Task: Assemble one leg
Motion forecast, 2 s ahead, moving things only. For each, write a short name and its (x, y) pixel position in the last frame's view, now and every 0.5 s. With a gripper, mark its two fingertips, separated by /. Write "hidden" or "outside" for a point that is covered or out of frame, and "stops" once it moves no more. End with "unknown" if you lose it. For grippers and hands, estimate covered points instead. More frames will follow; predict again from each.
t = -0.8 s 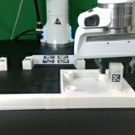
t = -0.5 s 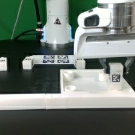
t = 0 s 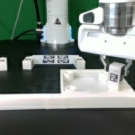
gripper: (111, 72)/(122, 73) (114, 71)/(120, 75) (116, 70)/(117, 75) (115, 69)/(118, 77) (112, 68)/(126, 77)

